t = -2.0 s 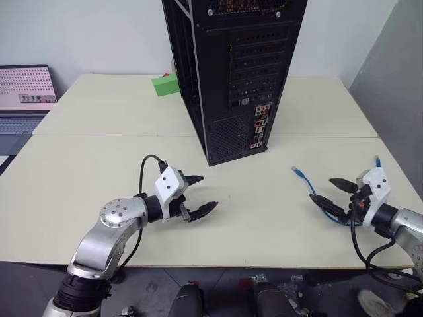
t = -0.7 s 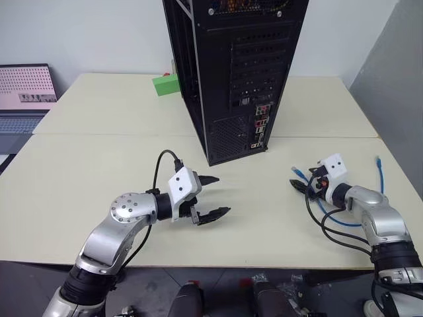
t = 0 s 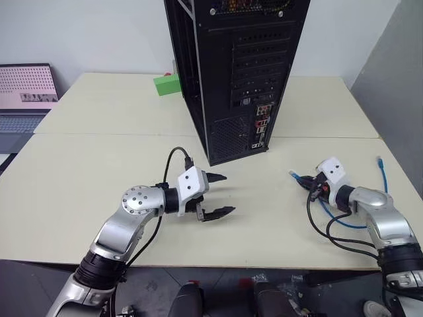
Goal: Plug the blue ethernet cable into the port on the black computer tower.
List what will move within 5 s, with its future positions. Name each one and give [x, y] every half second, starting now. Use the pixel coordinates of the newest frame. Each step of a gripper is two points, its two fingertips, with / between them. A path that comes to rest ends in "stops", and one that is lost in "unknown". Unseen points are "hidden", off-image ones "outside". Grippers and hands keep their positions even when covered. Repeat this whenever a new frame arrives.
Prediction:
blue ethernet cable: [346, 199] [319, 203] [312, 207] [310, 208] [309, 207] [309, 205] stops
left gripper: [227, 178]/[235, 208] [233, 180]/[237, 211] [242, 189]/[244, 212] [248, 198]/[248, 204] [247, 195]/[247, 201] [248, 192]/[245, 199] [251, 187]/[246, 195] [251, 185]/[246, 193] [251, 184]/[246, 192] [251, 183]/[247, 193] [252, 183]/[248, 195]
right gripper: [296, 180]/[299, 176] [260, 197]/[262, 191] [252, 204]/[253, 197] [252, 206]/[253, 197] [260, 212]/[261, 193] [256, 208]/[262, 186] [247, 201]/[253, 187] [246, 195]/[250, 187] stops

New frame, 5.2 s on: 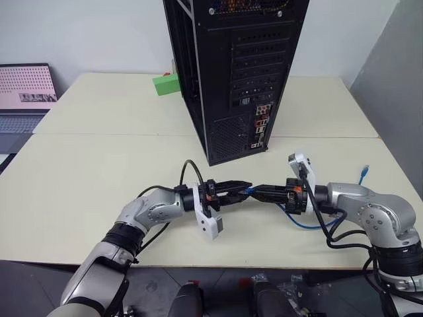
blue ethernet cable: [309, 203] [315, 197] [320, 178] [318, 175] [315, 172] [314, 171] [312, 171] [310, 170] [309, 170] [307, 169] [304, 168]
left gripper: [252, 184]/[249, 195] [236, 169]/[243, 193] [222, 141]/[251, 158] [221, 135]/[249, 152] stops
right gripper: [249, 193]/[252, 188] [260, 178]/[263, 173] [268, 141]/[271, 137] [265, 135]/[269, 131] [264, 131]/[267, 128] [262, 129]/[266, 126] [261, 129]/[265, 127] [258, 129]/[262, 127] [257, 128]/[261, 126] [254, 127]/[258, 124] [252, 126]/[256, 123]

